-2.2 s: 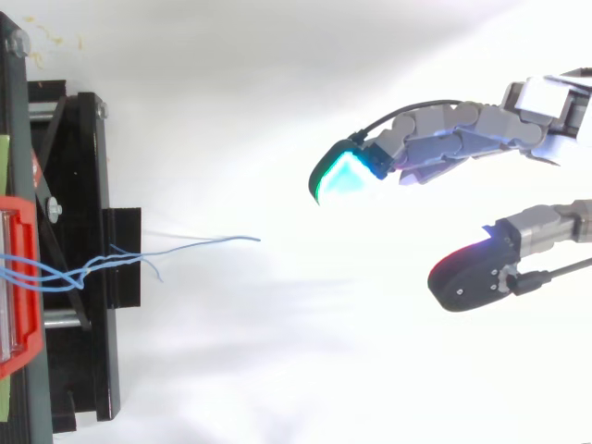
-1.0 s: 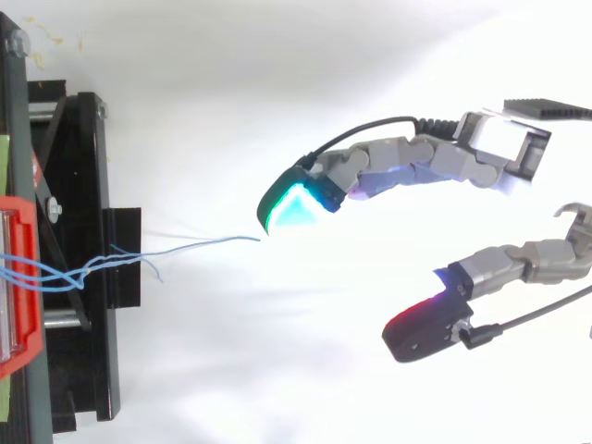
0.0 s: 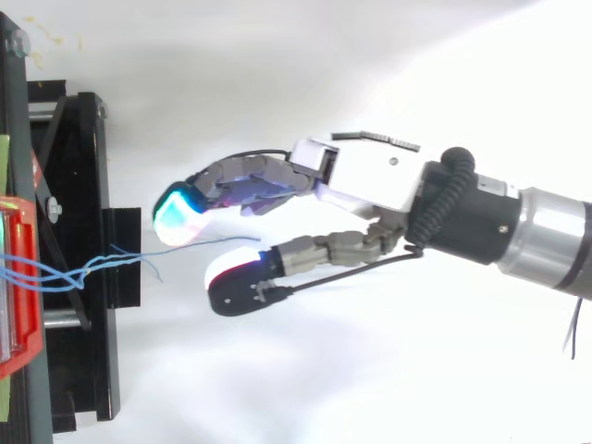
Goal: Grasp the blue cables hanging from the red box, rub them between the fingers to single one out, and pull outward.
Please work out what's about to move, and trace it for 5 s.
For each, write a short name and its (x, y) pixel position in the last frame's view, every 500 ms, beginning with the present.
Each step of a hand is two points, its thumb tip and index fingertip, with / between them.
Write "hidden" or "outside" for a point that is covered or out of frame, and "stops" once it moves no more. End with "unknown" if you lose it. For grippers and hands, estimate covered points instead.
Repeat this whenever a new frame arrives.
blue cables: (104, 263) (104, 263) (104, 265) (103, 271) (103, 278) (112, 270) (121, 271) (126, 276) (128, 283) (121, 284) (111, 282)
robot hand with glowing fingertips: (208, 277)/(169, 240) (162, 269)/(114, 220) (136, 288)/(88, 238) (125, 321)/(82, 278) (122, 331)/(90, 301) (133, 306)/(113, 284) (148, 286)/(139, 269) (153, 288)/(147, 274) (151, 294)/(146, 279) (135, 312)/(128, 296) (117, 333)/(107, 316)

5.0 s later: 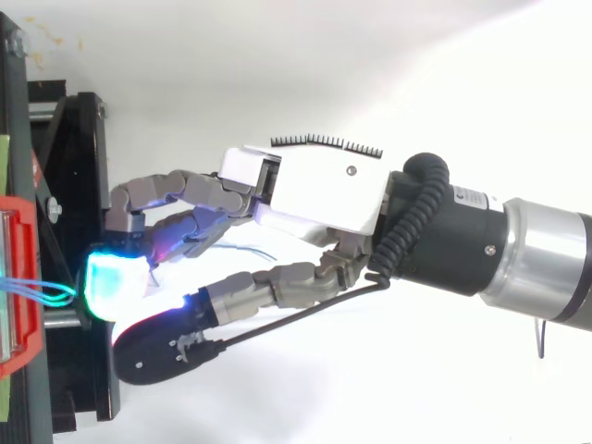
blue cables: (111, 282) (110, 266) (110, 266) (110, 266) (109, 276) (112, 277) (113, 269) (117, 253) (123, 245) (132, 246) (155, 249)
robot hand with glowing fingertips: (117, 333)/(107, 316) (205, 253)/(175, 226) (171, 252)/(129, 209) (123, 290)/(72, 241) (120, 323)/(78, 280) (118, 314)/(90, 293) (112, 294)/(96, 288) (115, 271)/(103, 267) (123, 264)/(112, 260) (143, 263)/(132, 258) (215, 250)/(193, 246)

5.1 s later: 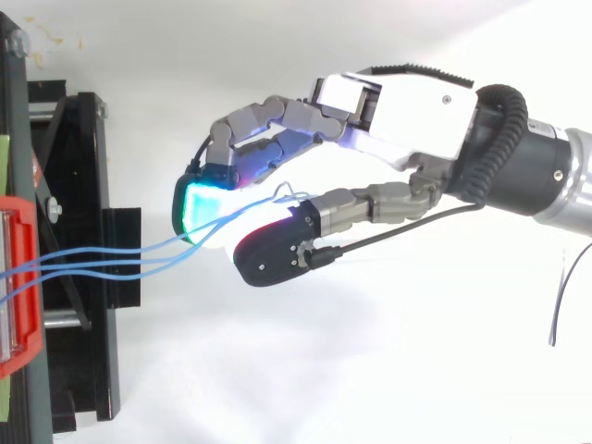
blue cables: (159, 250) (156, 256) (154, 262) (153, 263) (154, 263) (152, 266) (152, 270) (153, 274) (152, 275) (152, 278) (151, 280)
robot hand with glowing fingertips: (229, 248)/(205, 243) (227, 249)/(205, 243) (226, 251)/(204, 243) (226, 253)/(202, 243) (231, 261)/(201, 243) (228, 258)/(200, 244) (230, 259)/(201, 245) (236, 266)/(200, 245) (229, 255)/(199, 245) (226, 249)/(198, 246) (224, 242)/(198, 246)

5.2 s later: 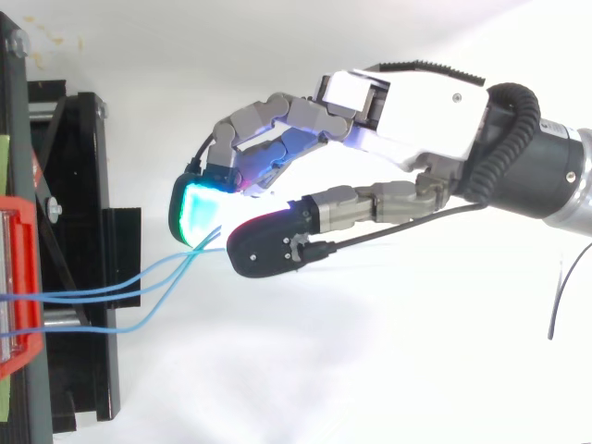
robot hand with glowing fingertips: (223, 240)/(198, 246) (223, 242)/(196, 245) (221, 247)/(197, 246) (230, 261)/(199, 246) (228, 260)/(199, 246) (228, 258)/(198, 246) (228, 257)/(197, 246) (227, 257)/(197, 246) (223, 250)/(196, 246) (227, 261)/(196, 246) (228, 263)/(197, 246)

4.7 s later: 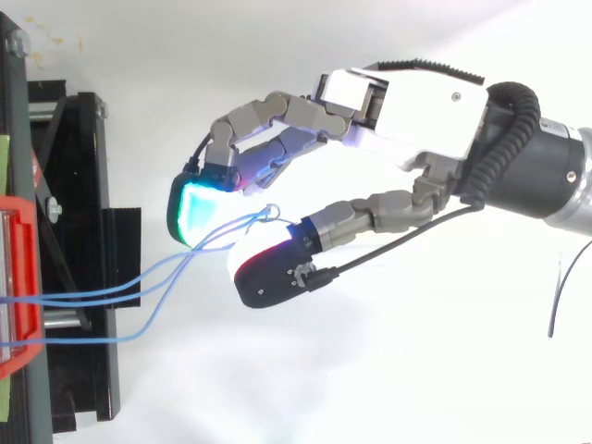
robot hand with glowing fingertips: (229, 266)/(196, 246) (227, 261)/(197, 246) (224, 256)/(198, 246) (224, 255)/(199, 246) (227, 258)/(199, 246) (228, 263)/(199, 246) (223, 254)/(197, 247) (221, 251)/(196, 246) (222, 257)/(195, 246) stops

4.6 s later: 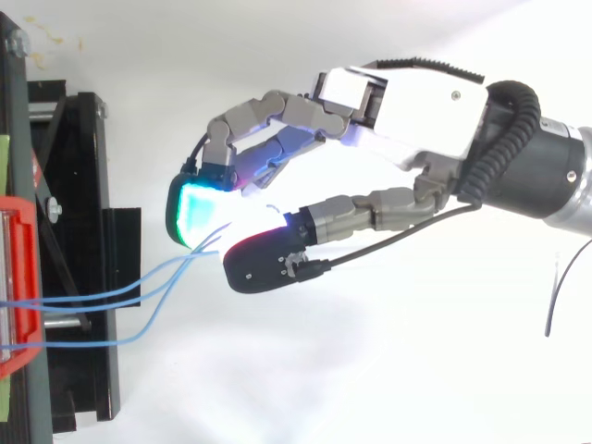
blue cables: (151, 289) (149, 290) (148, 291) (148, 291) (145, 281) (143, 282) (143, 285) (146, 281) (140, 258) (140, 255) (147, 253)
robot hand with glowing fingertips: (219, 253)/(195, 246) (223, 259)/(193, 246) (227, 265)/(191, 246) (221, 258)/(194, 247) (219, 251)/(196, 248) (220, 250)/(197, 247) (218, 253)/(197, 247) (221, 247)/(205, 242) (240, 207)/(230, 205) (254, 213)/(247, 212) (281, 226)/(270, 229)

